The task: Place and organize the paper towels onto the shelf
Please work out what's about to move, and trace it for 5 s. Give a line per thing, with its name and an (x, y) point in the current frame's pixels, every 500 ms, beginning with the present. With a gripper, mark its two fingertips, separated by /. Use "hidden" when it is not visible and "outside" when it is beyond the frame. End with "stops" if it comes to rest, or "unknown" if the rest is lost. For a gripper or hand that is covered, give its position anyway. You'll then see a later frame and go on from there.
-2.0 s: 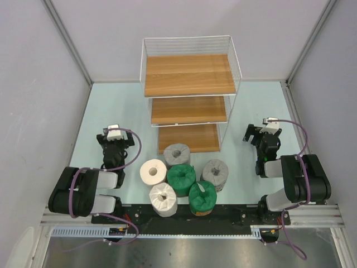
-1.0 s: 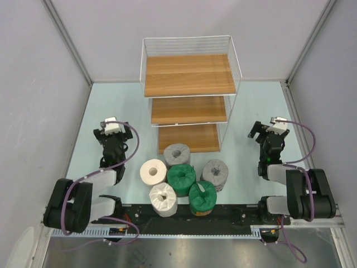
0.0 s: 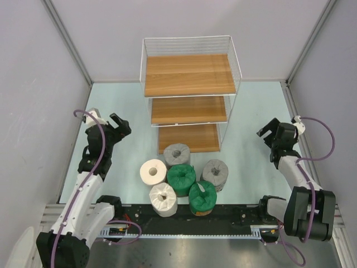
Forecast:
grey wrapped paper roll: (214, 175) (214, 175) (214, 175) (214, 175) (214, 175) (213, 175) (217, 156) (215, 119) (213, 83) (199, 66) (184, 65)
robot's left gripper: (110, 131)/(126, 121) (113, 137)/(129, 129) (118, 139)/(135, 132) (117, 142)/(135, 135) (119, 142)/(136, 136) (120, 142)/(137, 136) (120, 142)/(138, 136) (122, 143)/(139, 137) (121, 144)/(138, 138) stops
robot's right gripper: (262, 130)/(275, 143) (243, 131)/(260, 140) (223, 157)/(242, 160) (215, 168)/(233, 169) (217, 169)/(232, 170) (216, 172)/(226, 173) (224, 160)/(230, 160) (224, 111)/(231, 110) (226, 76)/(234, 75) (211, 55)/(219, 55) (192, 61)/(200, 59)

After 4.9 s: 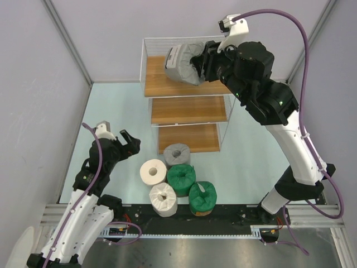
grey wrapped paper roll: (186, 64) (180, 66) (174, 64) (170, 57) stops
grey wrapped paper roll: (177, 158) (177, 158) (177, 158) (177, 158) (177, 158) (177, 158) (177, 158) (177, 158) (177, 158) (177, 158) (184, 151)
robot's right gripper: (195, 58)/(203, 56) (181, 65)/(199, 60) (177, 59)/(197, 53) (175, 47)/(197, 40) (187, 106)/(206, 91) (190, 154)/(207, 147) (179, 153)/(196, 149) (180, 152)/(195, 150) (179, 153)/(193, 151) (180, 152)/(187, 151) (189, 144)/(196, 143)

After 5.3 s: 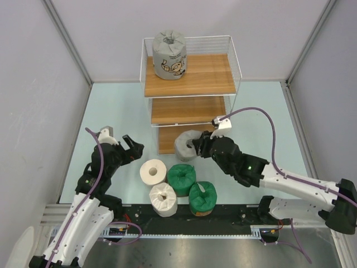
grey wrapped paper roll: (189, 146) (189, 157) (189, 123) (199, 83) (210, 57) (206, 62) (206, 62) (204, 60) (200, 61) stops
robot's right gripper: (194, 140)/(201, 139) (194, 150)/(200, 146) (199, 115)/(205, 109) (214, 69)/(222, 66) (218, 52)/(226, 51) (214, 55)/(223, 53) (214, 52)/(227, 50) (219, 48)/(233, 46) (220, 58)/(235, 54) (192, 131)/(205, 121) (192, 167)/(206, 160)

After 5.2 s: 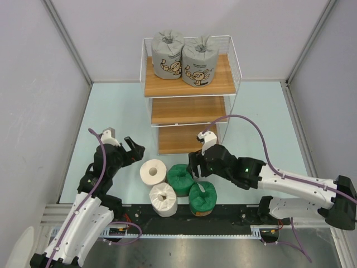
green wrapped paper roll: (181, 180) (181, 180) (180, 180) (180, 180) (178, 158) (178, 133) (181, 114) (180, 110) (178, 108) (176, 106) (175, 101)
robot's right gripper: (187, 169)/(201, 162) (182, 177)/(195, 170) (183, 174)/(190, 171) (184, 174)/(189, 171) (184, 162)/(190, 159) (182, 125)/(189, 122) (187, 109)/(194, 106) (185, 104)/(192, 101) (183, 102)/(195, 98) (182, 102)/(196, 98) (187, 101)/(202, 96)

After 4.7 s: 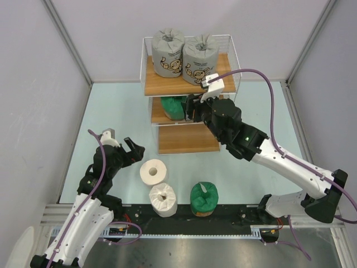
green wrapped paper roll: (204, 199) (204, 199) (204, 199) (204, 199) (203, 199) (208, 189) (216, 147) (215, 122) (210, 114) (205, 109) (202, 107)
robot's right gripper: (183, 101)/(198, 97) (196, 110)/(211, 104) (204, 174)/(220, 166) (202, 191)/(217, 183) (200, 196)/(212, 190) (208, 184)/(216, 181) (217, 142)/(226, 139) (219, 117)/(227, 115) (215, 108)/(223, 106) (208, 103)/(217, 101) (209, 98)/(226, 96)

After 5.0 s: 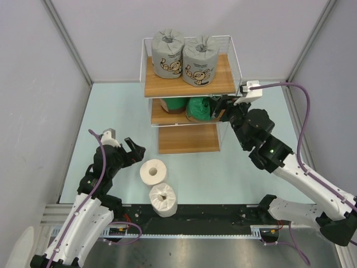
robot's right gripper: (210, 97)/(227, 96) (213, 106)/(230, 101) (178, 176)/(192, 163) (165, 167)/(181, 161) (160, 174)/(175, 169) (153, 169)/(168, 165) (153, 171)/(169, 165) (150, 173)/(166, 165) (149, 169)/(166, 160) (154, 170)/(170, 162) (155, 170)/(170, 163)

